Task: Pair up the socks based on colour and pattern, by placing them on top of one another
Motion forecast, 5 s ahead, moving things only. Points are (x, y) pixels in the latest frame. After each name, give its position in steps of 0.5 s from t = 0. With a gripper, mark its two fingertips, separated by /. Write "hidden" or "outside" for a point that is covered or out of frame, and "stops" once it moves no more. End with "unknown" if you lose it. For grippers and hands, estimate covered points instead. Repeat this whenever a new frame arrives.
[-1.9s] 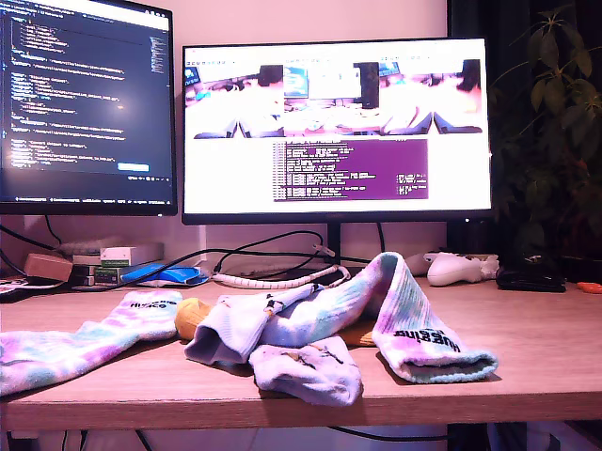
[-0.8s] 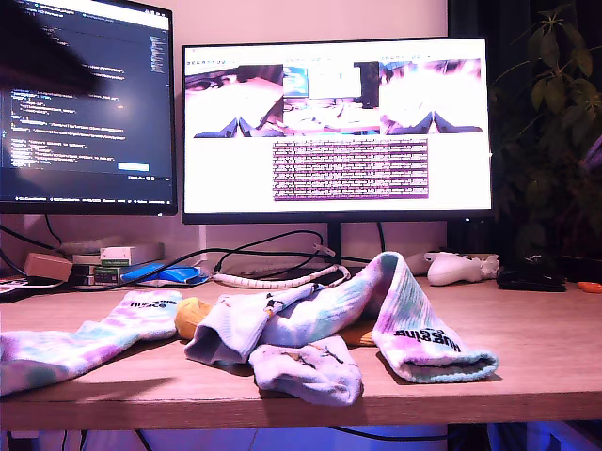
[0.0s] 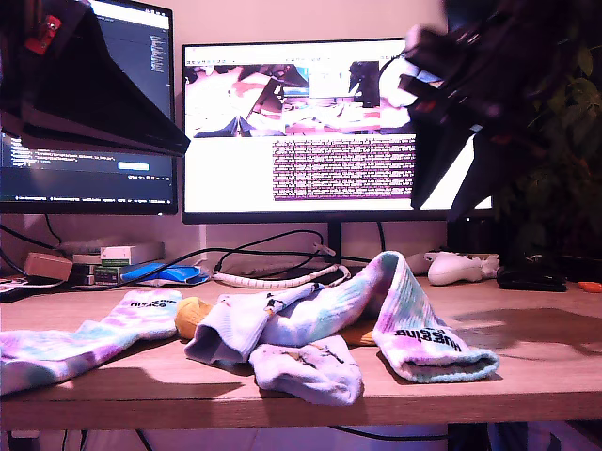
tie-dye sock: (378, 315) (378, 315) (378, 315) (381, 321) (392, 297) (357, 215) (353, 146) (341, 134) (329, 122) (321, 113) (312, 116)
lavender toucan sock: (245, 322) (245, 322) (245, 322) (245, 322) (272, 313) (314, 281) (307, 314) stops
lavender toucan sock: (293, 357) (293, 357) (293, 357) (293, 357) (326, 353) (352, 345) stops
yellow sock: (280, 323) (280, 323) (280, 323) (280, 323) (303, 324) (326, 325) stops
left gripper: (182, 153)/(188, 142) (182, 150)/(188, 138) (182, 150)/(188, 138) (183, 148)/(189, 137) (191, 125)/(197, 113) (198, 99)/(208, 84) (203, 87)/(216, 69) (227, 113)/(236, 97) (252, 139)/(255, 124) (275, 157)/(276, 144) (262, 150)/(264, 141)
right gripper: (415, 209)/(451, 222) (382, 238)/(419, 244) (385, 262)/(416, 267) (385, 290)/(399, 287) (398, 253)/(408, 249) (371, 158)/(379, 151) (363, 84)/(372, 79) (351, 72)/(359, 67) (338, 60)/(347, 56) (329, 50)/(337, 47) (330, 51)/(338, 48)

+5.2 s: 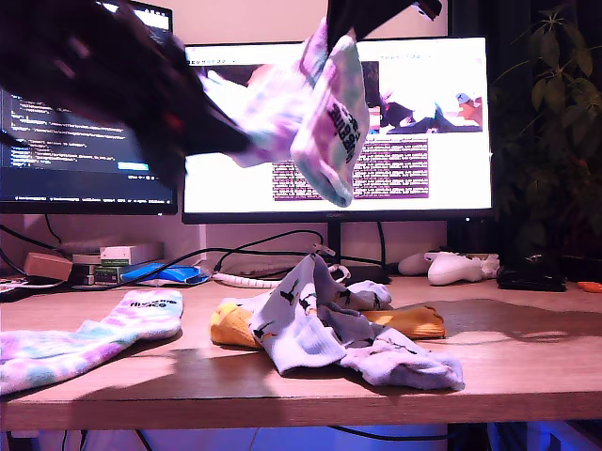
tie-dye sock: (303, 117) (275, 183) (255, 160) (209, 151) (151, 160) (144, 165) (150, 179) (160, 150) (134, 218) (167, 185) (175, 192)
left gripper: (247, 149)/(250, 140) (162, 0)/(169, 0) (164, 0)/(171, 0) (143, 0)/(151, 0) (109, 5)/(117, 5) (119, 24)/(127, 21) (154, 50)/(160, 47) (137, 33)/(143, 29) (156, 105)/(163, 101) (170, 56)/(175, 53) (177, 70)/(183, 66)
right gripper: (329, 52)/(338, 49) (311, 47)/(336, 68) (319, 52)/(333, 62) (324, 56)/(332, 60) (325, 56)/(333, 60) (326, 57)/(334, 60) (327, 57)/(335, 61) (329, 57)/(337, 61) (334, 60)/(341, 64) stops

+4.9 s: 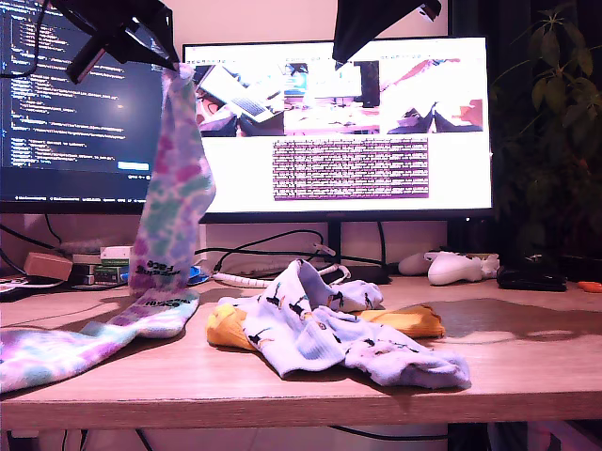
tie-dye sock: (173, 191) (182, 199) (182, 240) (182, 232) (149, 209) (129, 264) (109, 320) (105, 331) stops
left gripper: (174, 70)/(180, 66) (189, 73)/(195, 68) (170, 130)/(178, 125) (171, 123)/(180, 118) (123, 99)/(134, 96) (104, 118)/(123, 110) (85, 137)/(111, 125) (87, 81)/(99, 77) (84, 80)/(92, 74) (83, 99)/(93, 91) (82, 100)/(92, 92)
right gripper: (335, 60)/(342, 64) (335, 60)/(342, 64) (335, 59)/(342, 63) (333, 58)/(340, 62) (330, 58)/(338, 62) (326, 56)/(334, 60) (322, 54)/(330, 58) (332, 69)/(340, 72) outside (351, 151)/(359, 157) (277, 220)/(315, 242)

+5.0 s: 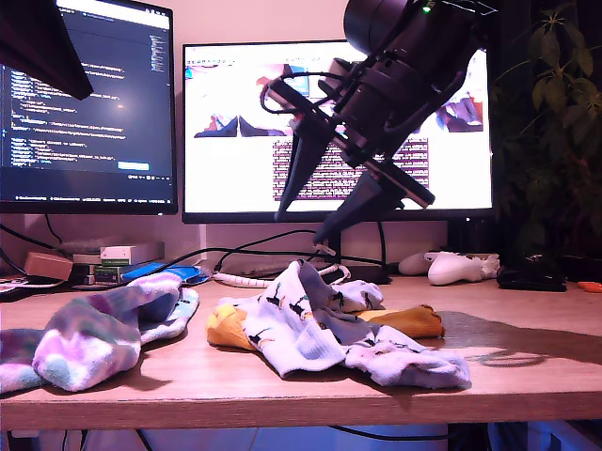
lavender toucan sock: (303, 317) (303, 317) (303, 317) (318, 293) (415, 248) (477, 275) (482, 303) (486, 310) (488, 313) (489, 316) (503, 325)
right gripper: (277, 220)/(315, 242) (278, 233)/(319, 256) (270, 279)/(309, 302) (321, 240)/(329, 243) (402, 183)/(410, 185) (454, 222)/(463, 222) (468, 263)/(491, 269) (485, 276)/(521, 278) (490, 301)/(529, 295) (492, 330)/(533, 315) (509, 337)/(525, 327)

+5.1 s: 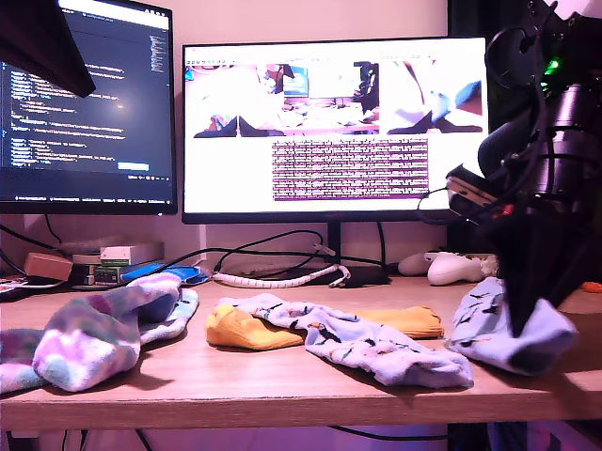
lavender toucan sock: (508, 328) (520, 334) (522, 335) (520, 335) (500, 332) (475, 328) (499, 332) stops
lavender toucan sock: (356, 344) (356, 344) (356, 344) (356, 344) (347, 344) (325, 346) stops
yellow sock: (324, 326) (324, 326) (324, 326) (324, 326) (314, 326) (291, 325) stops
left gripper: (84, 97)/(95, 89) (85, 95)/(97, 88) (88, 93)/(100, 85) (93, 90)/(103, 83) (91, 93)/(102, 86) (86, 98)/(96, 91) (80, 104)/(90, 96) (82, 102)/(92, 95) (95, 115)/(105, 107) (135, 159)/(144, 150) (146, 175)/(155, 165)
right gripper: (515, 337)/(522, 330) (539, 304)/(557, 302) (549, 242)/(583, 246) (510, 262)/(534, 263) (448, 309)/(458, 307) (399, 309)/(409, 309) (436, 286)/(445, 285) (443, 226)/(453, 228) (446, 240)/(456, 244) (408, 290)/(419, 301) (385, 338)/(397, 366)

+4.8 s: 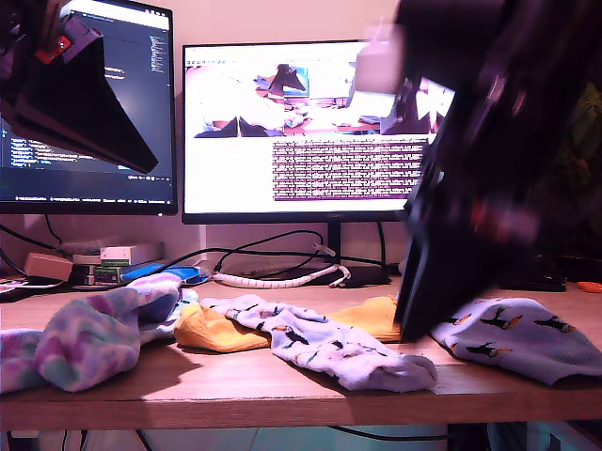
lavender toucan sock: (325, 346) (325, 346) (325, 344) (308, 232) (326, 189) (366, 191) (407, 193) (440, 214) (473, 235) (486, 261) (494, 287)
left gripper: (148, 173)/(157, 163) (144, 177)/(153, 167) (143, 179)/(152, 169) (136, 185)/(146, 176) (133, 189)/(143, 179) (131, 190)/(142, 180) (130, 192)/(141, 181) (130, 192)/(141, 181) (130, 192)/(141, 181) (138, 174)/(148, 164) (148, 151)/(157, 142)
right gripper: (395, 322)/(408, 342) (374, 354)/(387, 391) (371, 367)/(379, 375) (348, 162)/(358, 170) (357, 82)/(367, 89) (385, 86)/(395, 91) (414, 89)/(423, 94) (453, 129)/(463, 132) (492, 168)/(504, 171) (464, 169)/(476, 170) (420, 160)/(432, 160)

